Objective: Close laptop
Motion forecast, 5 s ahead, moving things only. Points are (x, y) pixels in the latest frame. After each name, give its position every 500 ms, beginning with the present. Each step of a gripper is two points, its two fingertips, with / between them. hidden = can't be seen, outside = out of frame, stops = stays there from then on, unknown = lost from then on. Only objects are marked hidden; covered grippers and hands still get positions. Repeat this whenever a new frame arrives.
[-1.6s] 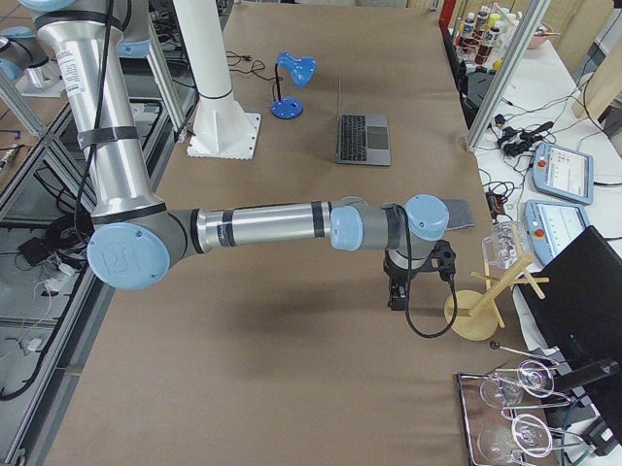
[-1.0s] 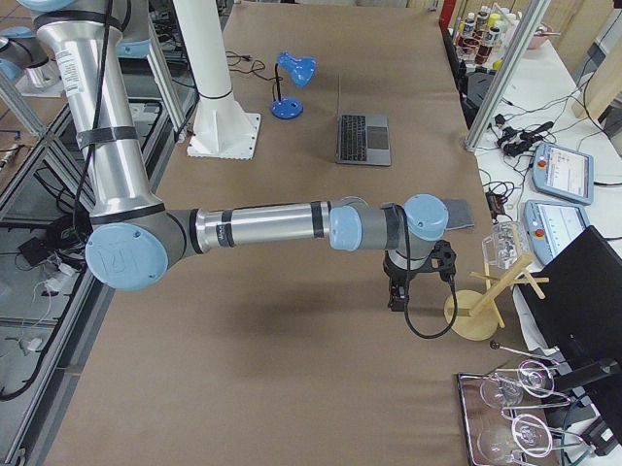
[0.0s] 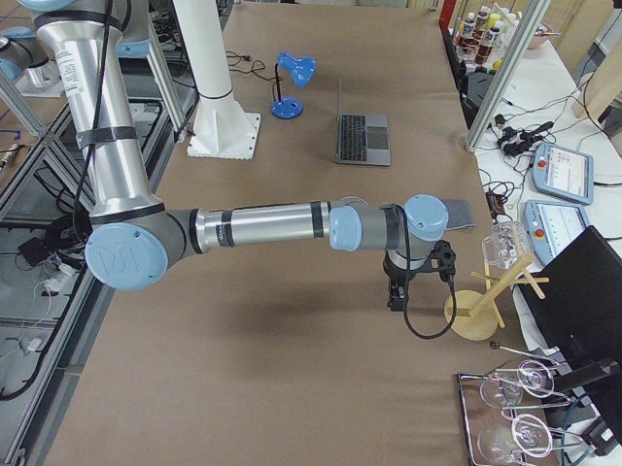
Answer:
robot's left gripper: outside outside outside outside outside (378, 5)/(382, 11) (370, 30)/(375, 35) (359, 51)/(363, 53) (349, 63)/(349, 63) (339, 68)/(339, 68) (331, 72)/(331, 72)
robot's right gripper: (388, 271)/(391, 304) (388, 270)/(392, 303) (389, 269)/(393, 302) (392, 266)/(397, 299) (408, 237)/(415, 267) (403, 181)/(404, 206) (379, 150)/(378, 172) (357, 133)/(356, 148) (329, 119)/(329, 119) (319, 113)/(319, 113) (318, 115)/(318, 115)

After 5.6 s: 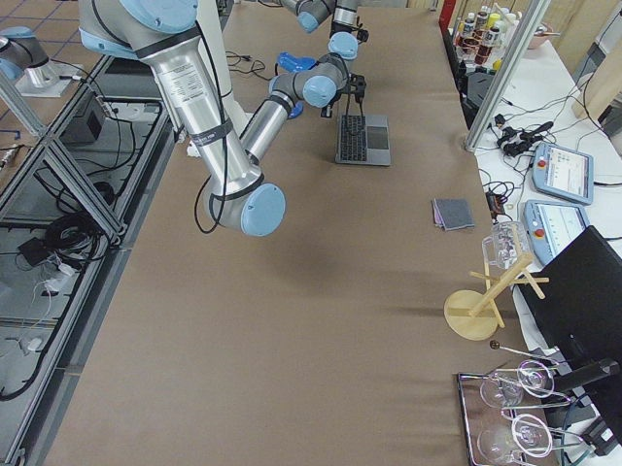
robot's left gripper: (328, 78)/(328, 78) (329, 81)/(329, 81) (335, 87)/(335, 87) (351, 92)/(351, 92) (366, 98)/(366, 98) (374, 104)/(374, 104) (377, 110)/(377, 110) (376, 117)/(376, 117) (377, 115)/(377, 115) (383, 85)/(385, 87) (381, 23)/(384, 33)
robot's right gripper: (322, 116)/(322, 116) (331, 116)/(331, 116) (341, 115)/(341, 115) (351, 114)/(351, 114) (365, 117)/(365, 117) (378, 123)/(378, 123) (382, 135)/(382, 135) (380, 145)/(380, 145) (391, 128)/(391, 128) (398, 116)/(398, 125) (404, 142)/(409, 163)

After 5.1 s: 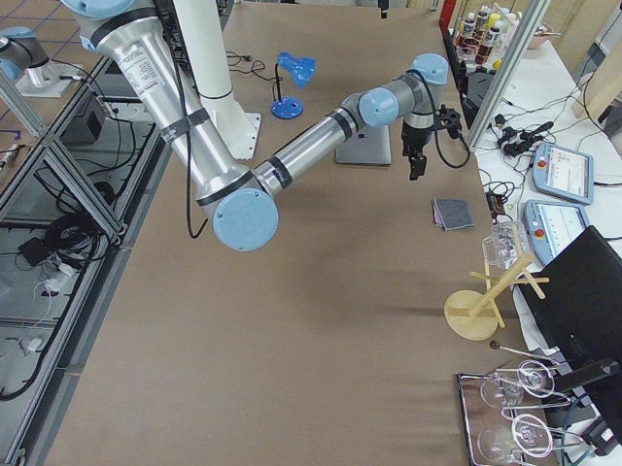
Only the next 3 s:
robot's left gripper: (378, 9)/(381, 20) outside outside outside/(350, 0) stops
robot's right gripper: (404, 158)/(412, 180) (388, 216)/(396, 243) (365, 253)/(370, 282) (354, 270)/(356, 302) (356, 268)/(359, 301) stops

